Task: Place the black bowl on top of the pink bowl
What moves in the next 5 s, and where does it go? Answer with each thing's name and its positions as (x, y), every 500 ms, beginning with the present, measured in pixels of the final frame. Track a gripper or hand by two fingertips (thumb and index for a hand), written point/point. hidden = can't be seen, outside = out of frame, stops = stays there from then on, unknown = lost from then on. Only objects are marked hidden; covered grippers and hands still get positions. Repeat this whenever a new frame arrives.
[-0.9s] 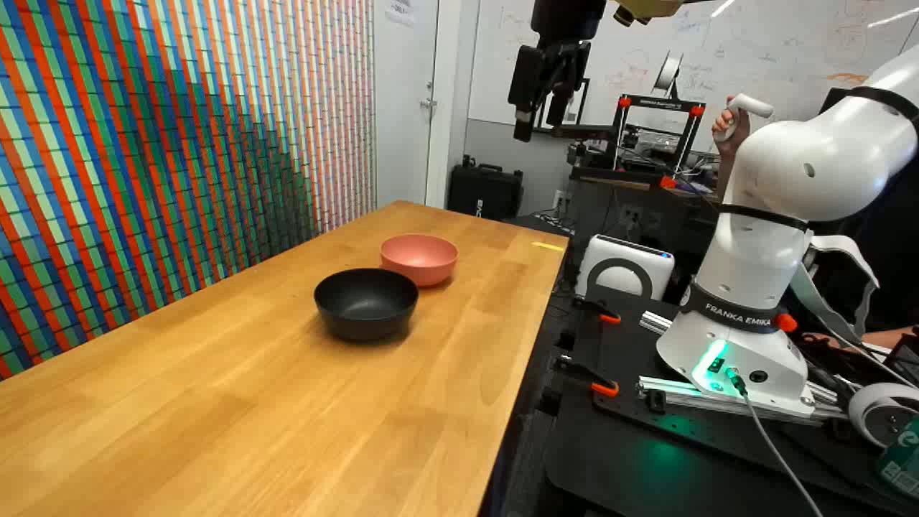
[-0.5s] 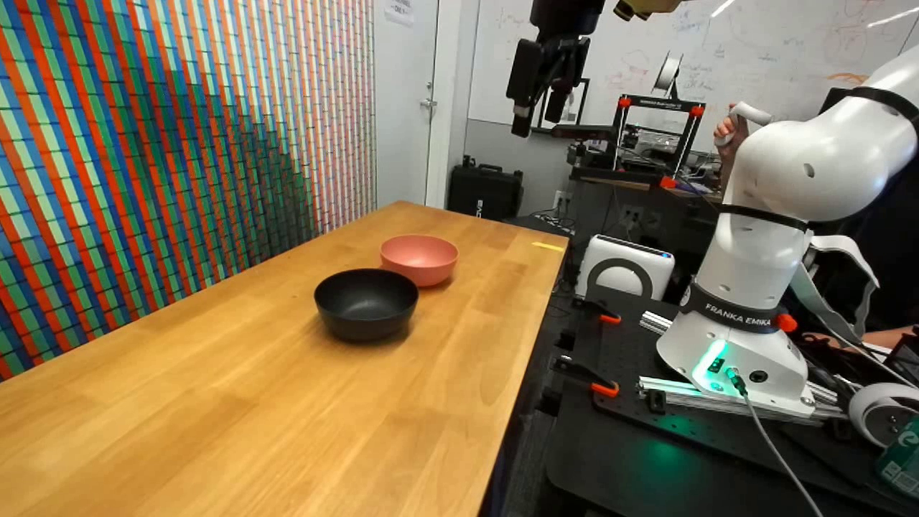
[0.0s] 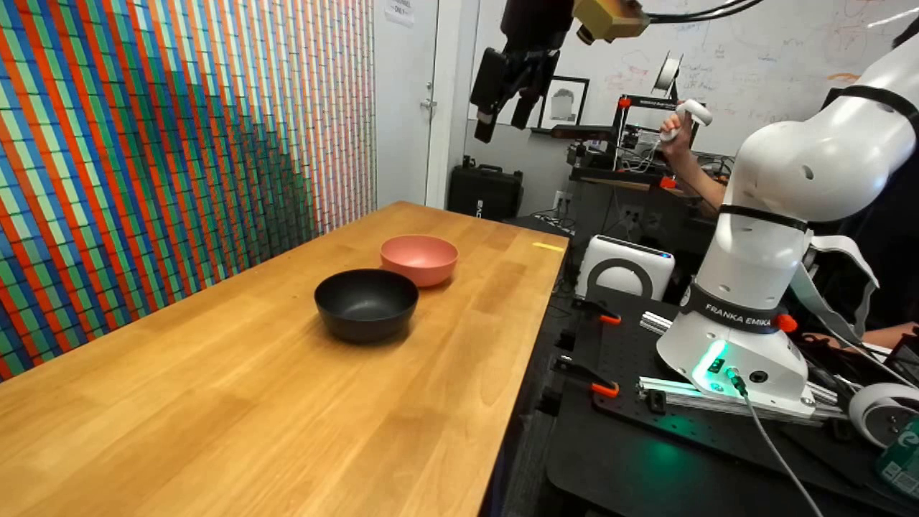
black bowl: (366, 303) (366, 303) (366, 303) (366, 303) (362, 299) (361, 300) (360, 300) (380, 301) (396, 306) (392, 303) (380, 285)
human hand holding controller: (686, 113)/(676, 109) (634, 143)/(621, 140) (605, 147)/(594, 144) (582, 144)/(573, 141) (607, 105)/(597, 102) (610, 137)/(600, 136) (600, 144)/(590, 142) (597, 145)/(587, 142) (603, 144)/(590, 141) (607, 111)/(597, 106) (613, 102)/(601, 95)
gripper: (514, 126)/(481, 139) (480, 219)/(445, 235) (448, 301)/(412, 325) (393, 334)/(351, 361) (346, 330)/(294, 358) (356, 284)/(309, 309) (378, 299)/(337, 326) (378, 336)/(358, 351) (366, 332)/(361, 336) (360, 323)/(356, 327) (346, 286)/(341, 289)

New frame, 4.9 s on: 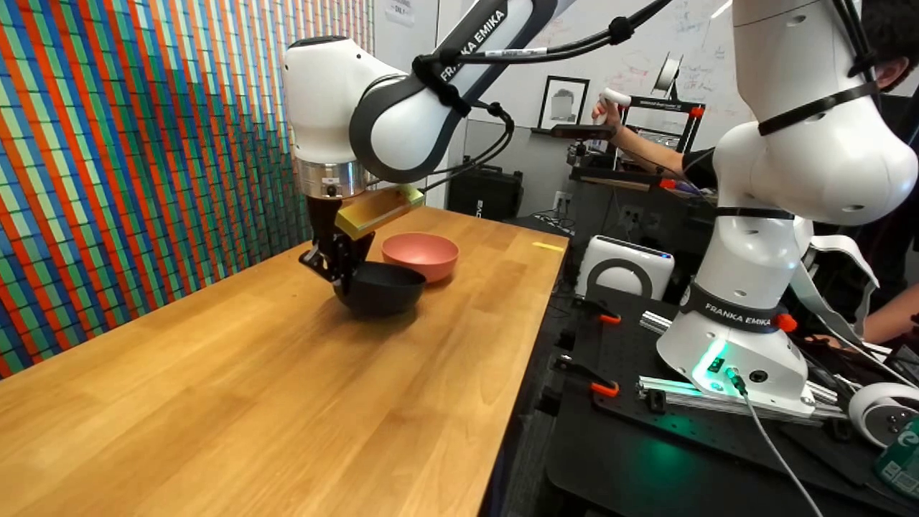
black bowl: (381, 289) (374, 259) (369, 231) (402, 224) (435, 217) (447, 230) (442, 243) (438, 248) stops
human hand holding controller: (612, 103)/(600, 96) (620, 94)/(608, 88) (632, 96)/(622, 92) (636, 118)/(626, 113) (641, 139)/(629, 134) (636, 144)/(626, 138) (628, 137)/(618, 132) (628, 134)/(618, 130) (630, 133)/(620, 128) (632, 113)/(621, 107) (635, 90)/(622, 83)
gripper: (346, 291)/(342, 294) (342, 260)/(337, 263) (336, 229)/(331, 231) (373, 210)/(372, 211) (409, 223)/(408, 224) (425, 245)/(424, 246) (415, 257)/(414, 258) (407, 255)/(405, 256) (410, 249)/(407, 250) (415, 246)/(395, 258) (398, 231)/(363, 250)

